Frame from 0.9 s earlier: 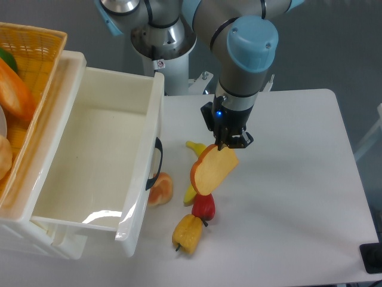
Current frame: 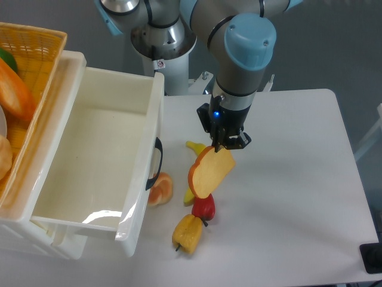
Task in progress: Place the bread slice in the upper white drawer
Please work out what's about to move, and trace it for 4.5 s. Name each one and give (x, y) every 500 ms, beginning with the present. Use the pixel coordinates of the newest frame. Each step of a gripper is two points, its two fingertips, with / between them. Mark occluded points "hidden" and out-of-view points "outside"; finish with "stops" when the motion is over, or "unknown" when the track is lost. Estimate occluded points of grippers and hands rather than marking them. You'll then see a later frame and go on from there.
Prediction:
bread slice: (211, 171) (203, 162) (175, 141) (136, 124) (108, 117) (99, 125) (114, 125) (129, 127) (130, 132) (130, 132)
gripper: (218, 148)/(218, 148) (207, 136)/(207, 136) (176, 111)/(176, 111) (134, 83)/(134, 83) (98, 87)/(98, 87) (102, 98)/(102, 98) (102, 112)/(86, 105) (113, 112)/(79, 96) (170, 112)/(132, 97) (219, 128)/(176, 118)

